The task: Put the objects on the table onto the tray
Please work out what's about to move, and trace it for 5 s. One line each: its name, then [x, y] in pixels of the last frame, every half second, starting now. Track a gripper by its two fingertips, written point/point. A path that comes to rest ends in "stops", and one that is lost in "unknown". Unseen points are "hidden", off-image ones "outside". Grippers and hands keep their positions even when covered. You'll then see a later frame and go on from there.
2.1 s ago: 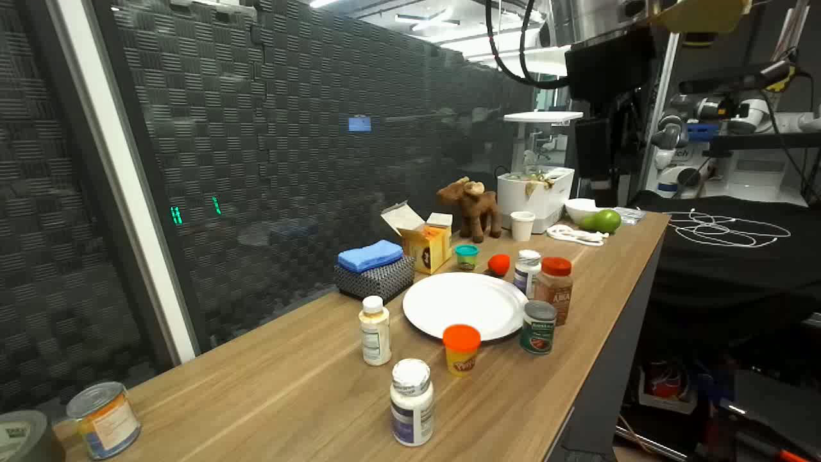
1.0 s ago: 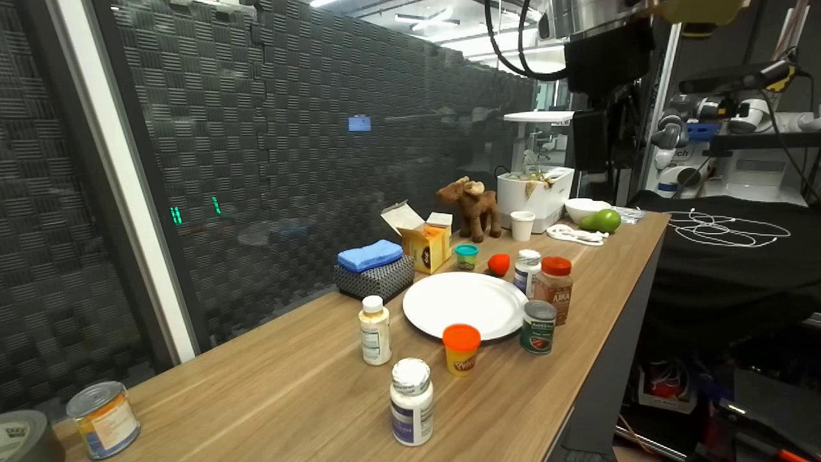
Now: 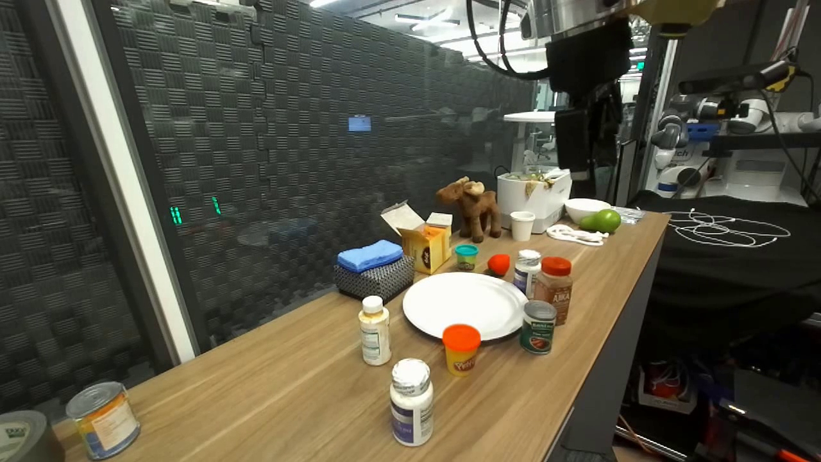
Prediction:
white pill bottle with cream label: [375, 331] [375, 331] [375, 331] [375, 331] [375, 331] [375, 331] [382, 311] [402, 277] [434, 267] [441, 274] [441, 275]
gripper: [605, 165]/[585, 195] [495, 184]/[467, 210] [425, 242]/[391, 268] [391, 254]/[353, 279] [394, 279]/[358, 308] [389, 296]/[365, 316] [385, 298]/[373, 308] [412, 242]/[400, 248] [441, 247]/[429, 253] [448, 256]/[436, 261] [459, 246]/[431, 257]

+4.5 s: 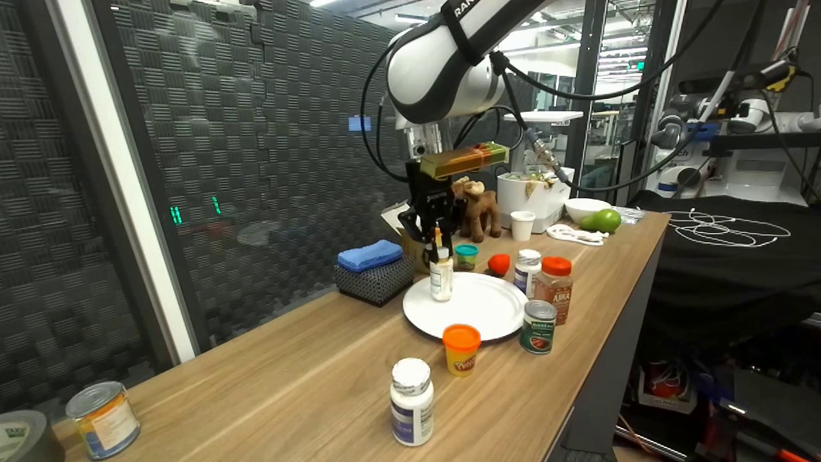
white pill bottle with purple label: [412, 403] [412, 403] [412, 403] [412, 403] [412, 403] [412, 403] [412, 403] [412, 403] [411, 401] [408, 369] [411, 296]
gripper: [449, 256]/[437, 261] [459, 245]/[429, 255] [443, 216]/[404, 234] [417, 266]/[378, 303] [429, 307]/[401, 356] [436, 331]/[418, 384] [433, 343]/[415, 399] [428, 350]/[411, 407] [420, 369]/[407, 405] [415, 354]/[403, 381] [425, 261]/[407, 276]

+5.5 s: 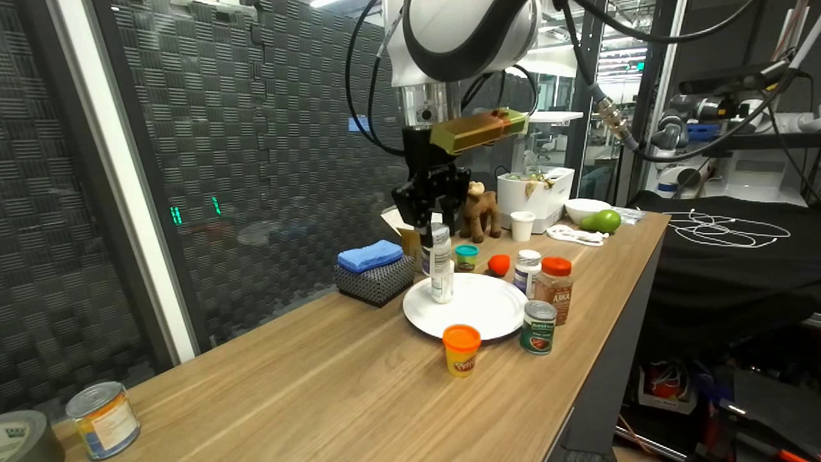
white pill bottle with purple label: [435, 252] [435, 273] [432, 289] [435, 299] [437, 298] [437, 298] [437, 298] [437, 298] hidden hidden hidden
gripper: [449, 235]/[429, 245] [446, 254]/[426, 264] [444, 272]/[424, 283] [446, 283]/[426, 294] [452, 270]/[418, 287] [462, 248]/[419, 269] [476, 284]/[437, 317] [483, 306]/[447, 341] [482, 318]/[450, 353] [474, 331]/[453, 355] [471, 328]/[453, 348]

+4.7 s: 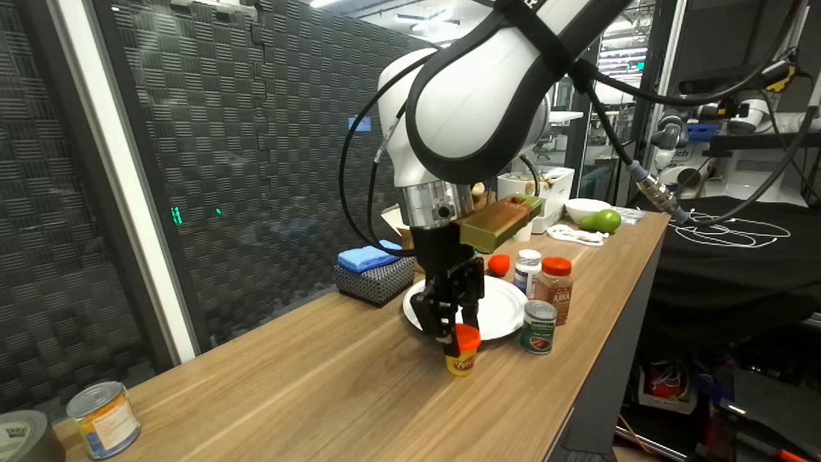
yellow Play-Doh tub with orange lid: [460, 350] [463, 330] [476, 311] [486, 307] [482, 310] [477, 312] stops
gripper: [472, 334]/[454, 354] [473, 313]/[455, 331] [490, 294]/[471, 309] [498, 294]/[479, 307] [490, 298]/[471, 311] [493, 284]/[460, 306] [517, 273]/[478, 295] [546, 283]/[499, 301] [566, 298]/[515, 314] [574, 298]/[523, 312] [562, 304]/[511, 316]

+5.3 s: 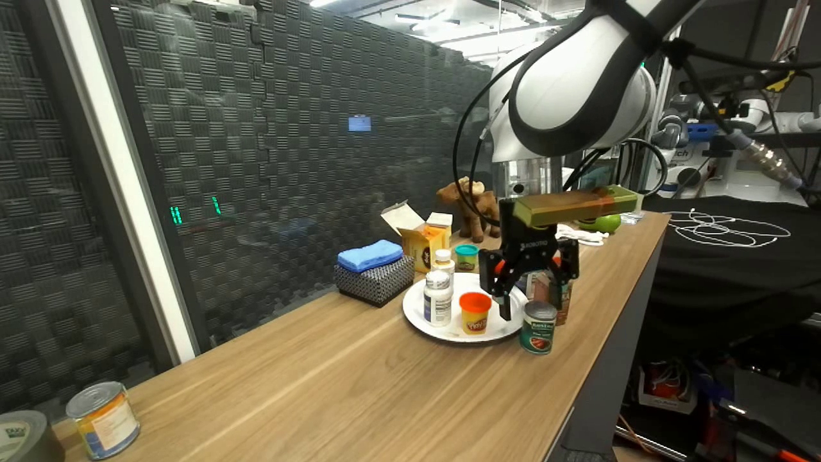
green tomato can: [538, 327] [535, 307] [533, 287] [525, 270] [496, 267] [468, 265] [461, 276] stops
gripper: [555, 308]/[508, 319] [545, 319]/[519, 325] [549, 292]/[523, 298] [536, 255]/[511, 261] [508, 255]/[485, 259] [482, 259]/[460, 261] [474, 271]/[452, 272] [480, 270]/[449, 272] [492, 235]/[449, 239] [530, 217]/[482, 225] [557, 250]/[507, 260]

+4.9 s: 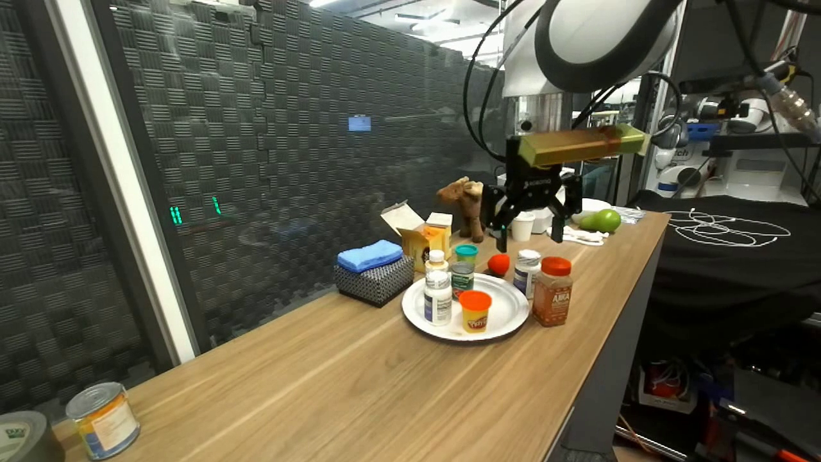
spice jar with red lid: [553, 291] [554, 293] [553, 295] [553, 295] [553, 295] [553, 295] [553, 295] [553, 295] [554, 295] [559, 288] [548, 253]
gripper: [555, 242]/[505, 252] [571, 266]/[521, 274] [575, 234]/[524, 234] [579, 249]/[527, 249] [584, 247]/[531, 250] [585, 247]/[532, 251] [588, 255]/[534, 259] [591, 266]/[537, 269] [571, 276]/[543, 277] [578, 269]/[549, 270] [566, 235]/[536, 235]

